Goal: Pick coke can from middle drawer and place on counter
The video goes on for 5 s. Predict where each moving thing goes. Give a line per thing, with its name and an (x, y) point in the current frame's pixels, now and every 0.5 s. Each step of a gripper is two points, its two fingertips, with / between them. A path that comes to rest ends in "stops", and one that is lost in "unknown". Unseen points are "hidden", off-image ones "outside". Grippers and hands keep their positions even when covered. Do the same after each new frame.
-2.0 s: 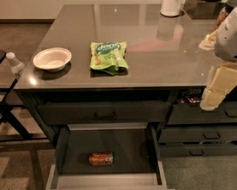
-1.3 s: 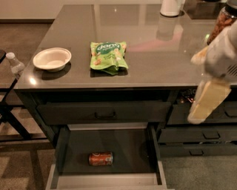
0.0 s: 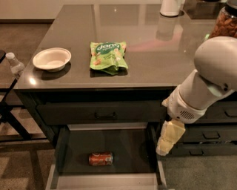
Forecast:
robot gripper with yellow fingers: (161, 153)/(163, 104) (148, 166)/(151, 119) (143, 170)/(147, 125) (135, 173)/(140, 131) (126, 172)/(131, 133) (118, 173)/(123, 135) (116, 173)/(120, 136) (111, 175)/(115, 138) (108, 176)/(113, 139) (104, 174)/(106, 138) (100, 172)/(100, 138)

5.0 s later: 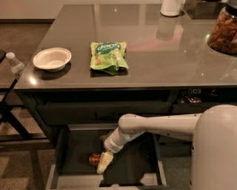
red coke can: (101, 159) (101, 159) (101, 159) (100, 159) (99, 161) (98, 162) (98, 163) (100, 164) (103, 165) (108, 166) (115, 164)
robot gripper with yellow fingers: (100, 172)/(100, 138) (101, 175)/(102, 142) (103, 177)/(104, 145) (102, 176)/(103, 148) (100, 172)/(101, 152) (100, 169)/(100, 155) (100, 169)/(100, 156) (101, 169)/(102, 156) (104, 171)/(106, 157) (109, 172)/(111, 158) (115, 171)/(117, 157)

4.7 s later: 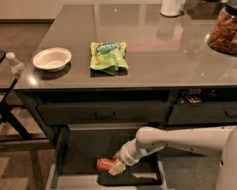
red coke can: (109, 166) (117, 163) (125, 161) (131, 156) (133, 148) (138, 139) (142, 132) (147, 125) (154, 117) (161, 111) (172, 101)
robot gripper with yellow fingers: (110, 173)/(112, 158) (117, 171)/(120, 156) (124, 169)/(128, 155) (129, 165)/(134, 151) (131, 156)/(137, 143) (135, 147)/(143, 134) (139, 140)/(147, 127) (143, 134)/(152, 120) (151, 126)/(160, 112) (157, 120)/(168, 106) (167, 111)/(179, 96)

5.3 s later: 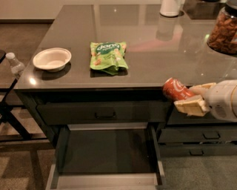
red coke can: (180, 94) (177, 89) (173, 76) (169, 65) (163, 56) (157, 49) (151, 46) (151, 48) (150, 52) (148, 57) (147, 61)
robot gripper with yellow fingers: (175, 104)/(189, 89) (173, 99)/(186, 84) (169, 86)/(182, 72) (165, 74)/(178, 61) (158, 62)/(170, 51) (152, 53)/(162, 44) (147, 50)/(156, 41) (146, 53)/(155, 43) (146, 57)/(154, 47) (144, 61)/(153, 51) (143, 65)/(151, 55)

